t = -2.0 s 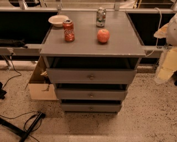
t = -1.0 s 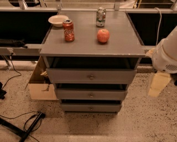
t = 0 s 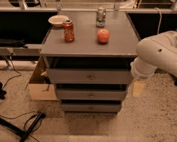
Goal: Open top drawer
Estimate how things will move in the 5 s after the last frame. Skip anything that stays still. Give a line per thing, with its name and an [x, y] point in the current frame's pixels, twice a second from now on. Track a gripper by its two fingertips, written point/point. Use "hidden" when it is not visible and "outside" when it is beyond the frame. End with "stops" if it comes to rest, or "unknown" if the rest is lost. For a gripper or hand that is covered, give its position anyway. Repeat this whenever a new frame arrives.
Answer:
gray wooden drawer: [92, 69] [92, 69] [92, 69] [92, 69] [92, 69] [92, 69] [92, 70] [92, 72] [91, 73] [92, 74] [92, 75]
robot gripper: [131, 64]/[135, 97] [131, 65]/[135, 98] [125, 65]/[130, 96] [119, 64]/[123, 93] [117, 64]/[120, 91] [116, 67]/[118, 89] [116, 72]/[118, 87] [117, 77]/[119, 83] [118, 78]/[119, 84] [119, 80]/[121, 86] [120, 82]/[122, 88]

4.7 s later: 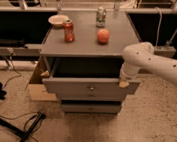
gray wooden drawer: [92, 75] [92, 76] [92, 76] [92, 77] [92, 78] [92, 78] [92, 79] [91, 80] stops
robot gripper: [120, 81]/[121, 87] [120, 82]/[122, 88] [121, 82]/[122, 89] [121, 83]/[122, 90] [121, 84]/[123, 92] [121, 85]/[123, 93] [122, 85]/[124, 94] [122, 87]/[124, 97] [122, 89]/[124, 98] [122, 89]/[125, 101] [121, 82]/[129, 108]

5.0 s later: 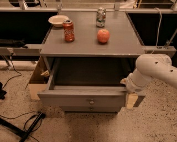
gray wooden drawer: [92, 82] [92, 82] [91, 83] [91, 84] [91, 86] [91, 88] [92, 90] [92, 91] [92, 92] [92, 92] [92, 93]
robot gripper: [121, 82]/[129, 108] [121, 82]/[129, 111] [121, 87]/[127, 114] [121, 94]/[125, 115] [122, 98]/[124, 109] [122, 102]/[125, 113] [123, 105]/[126, 117] [124, 106]/[127, 119] [124, 108]/[127, 120] [124, 109]/[128, 122] [125, 111]/[129, 124]

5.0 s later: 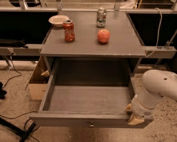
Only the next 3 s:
robot gripper: [125, 111]/[129, 124] [125, 112]/[129, 125] [125, 113]/[130, 126] [125, 114]/[129, 127] [125, 114]/[129, 127] [125, 114]/[132, 131] [124, 113]/[141, 141]

